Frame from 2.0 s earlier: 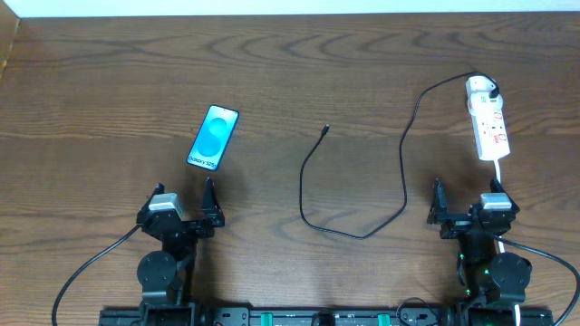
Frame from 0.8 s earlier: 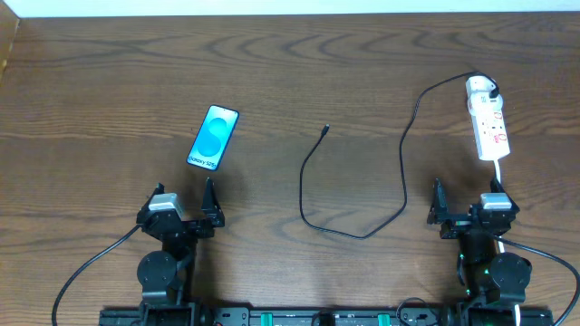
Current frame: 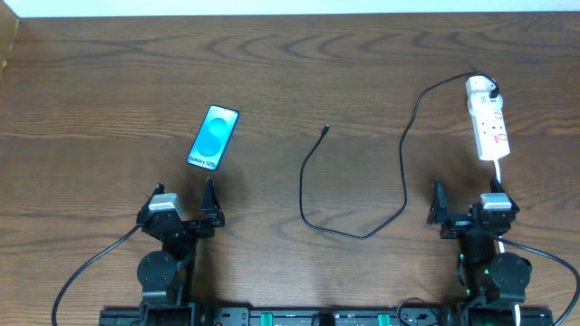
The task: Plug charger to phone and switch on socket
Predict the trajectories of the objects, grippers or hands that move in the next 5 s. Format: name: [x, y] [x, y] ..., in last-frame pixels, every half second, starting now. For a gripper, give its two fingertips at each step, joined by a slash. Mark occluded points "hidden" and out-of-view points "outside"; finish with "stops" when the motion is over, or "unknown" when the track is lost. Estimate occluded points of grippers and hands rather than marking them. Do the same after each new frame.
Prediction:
robot's left gripper: [163, 185]/[210, 183] [164, 185]/[211, 183] [171, 182]/[216, 181] [179, 147]/[225, 150] [185, 127]/[229, 132] [190, 105]/[231, 113] [190, 109]/[229, 117] [197, 127]/[233, 133] [198, 133]/[233, 140] [198, 133]/[231, 139] [200, 134]/[228, 140]

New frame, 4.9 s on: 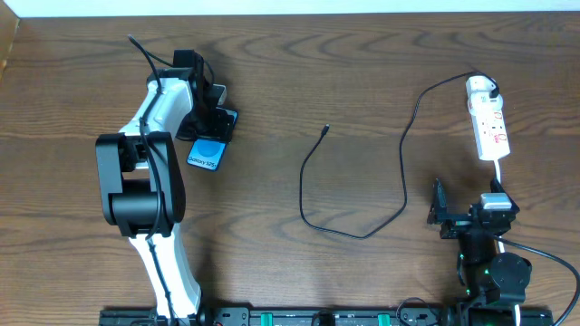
blue-screen smartphone: [213, 138] [213, 138] [213, 138] [213, 138] [233, 140] [243, 144] [247, 142] [251, 139] [258, 135] [267, 130] [274, 125]
robot's left gripper: [200, 134]/[228, 139] [200, 135]/[228, 140] [199, 132]/[227, 136] [199, 135]/[227, 137] [222, 141]/[247, 136] [233, 147]/[256, 134] [235, 151]/[256, 135] [240, 149]/[259, 127] [254, 146]/[267, 120] [265, 142]/[274, 112] [270, 139]/[276, 108]

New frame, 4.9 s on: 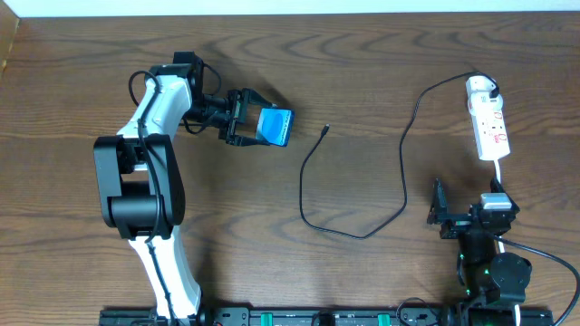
blue-screen smartphone: [274, 126] [276, 123] [277, 121] [277, 121] [277, 120] [277, 120] [277, 120] [280, 123] [283, 126] stops
robot's left gripper: [269, 139]/[275, 109] [271, 138]/[277, 106] [273, 136]/[278, 104] [273, 136]/[278, 104] [273, 136]/[278, 104] [273, 136]/[278, 104] [274, 136]/[277, 104] [273, 145]/[278, 115] [279, 143]/[286, 115] stops
robot's right gripper: [440, 181]/[490, 179] [440, 181]/[490, 179] [440, 181]/[490, 179] [439, 181]/[490, 179] [441, 173]/[490, 172] [447, 127]/[493, 126] [447, 81]/[488, 78] [440, 49]/[477, 41] [371, 71]/[393, 77] [321, 97]/[338, 106] [301, 110]/[316, 116]

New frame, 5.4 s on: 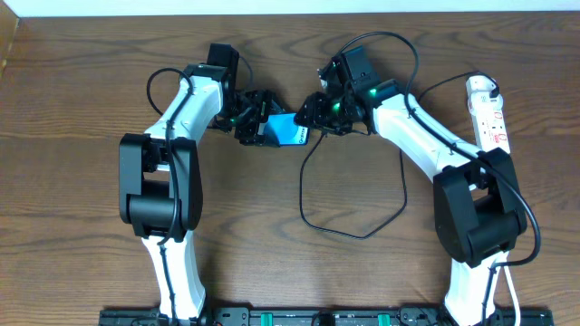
blue-screen smartphone: [285, 129] [283, 129] [282, 124] [300, 112] [318, 94] [325, 51] [318, 39] [316, 31] [315, 23] [295, 36] [291, 35]
robot's left gripper: [279, 142]/[284, 114] [279, 142]/[284, 114] [277, 138]/[282, 110] [280, 131]/[283, 108] [287, 87]/[293, 65] [294, 63]/[299, 42] [296, 38]/[298, 19] [296, 34]/[298, 15] [299, 35]/[301, 17] [300, 32]/[301, 21] [301, 33]/[301, 22]
robot's right gripper: [293, 121]/[306, 125] [289, 125]/[296, 126] [289, 122]/[290, 123] [290, 119]/[290, 119] [330, 87]/[330, 87] [343, 44]/[343, 44] [336, 40]/[336, 40] [332, 34]/[332, 34] [331, 26]/[331, 26] [308, 36]/[308, 36] [305, 36]/[305, 36]

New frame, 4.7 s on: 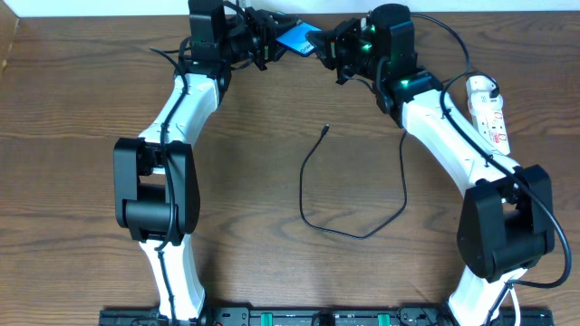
blue-screen smartphone: [295, 35] [289, 34] [288, 33] [284, 38] [265, 45] [250, 50] [227, 47] [214, 48] stops
robot's left gripper: [301, 33]/[302, 22] [299, 30]/[299, 23] [298, 26]/[298, 25] [299, 28]/[299, 27] [264, 39]/[264, 38] [264, 40]/[264, 40] [236, 36]/[236, 35] [225, 37]/[225, 36] stops
robot's right gripper: [308, 36]/[308, 36] [299, 38]/[299, 38] [297, 38]/[297, 40] [286, 40]/[291, 62] [333, 73]/[355, 88] [323, 97]/[343, 102] [316, 100]/[335, 104] [309, 114]/[326, 116] [313, 125]/[325, 127] [309, 139]/[320, 140] [313, 138]/[319, 138]

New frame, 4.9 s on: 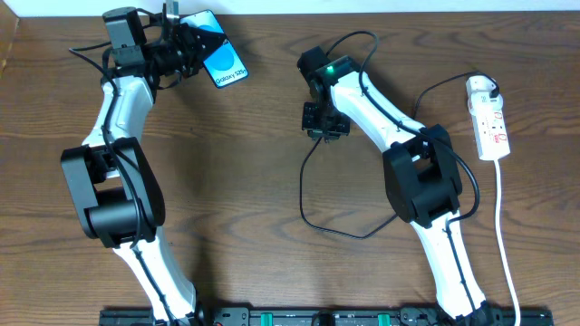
blue-screen smartphone: [215, 49] [215, 49] [216, 50] [221, 44] [236, 35] [253, 27] stops
black charging cable: [401, 165] [401, 163] [401, 162] [400, 157] [396, 151] [391, 146] [391, 146] [389, 145] [388, 143] stops
robot's left gripper: [225, 38]/[225, 38] [225, 38]/[225, 38] [225, 39]/[225, 38] [231, 38]/[231, 37] [252, 21]/[252, 20] [267, 15]/[267, 14] [266, 14]/[266, 13] stops
robot's right gripper: [311, 137]/[320, 138] [311, 133]/[311, 133] [300, 125]/[300, 125] [294, 115]/[294, 115] [290, 96]/[290, 96] [286, 86]/[286, 86] [283, 88]/[283, 88] [276, 90]/[276, 90] [275, 83]/[275, 83] [279, 80]/[279, 80] [284, 74]/[284, 74]

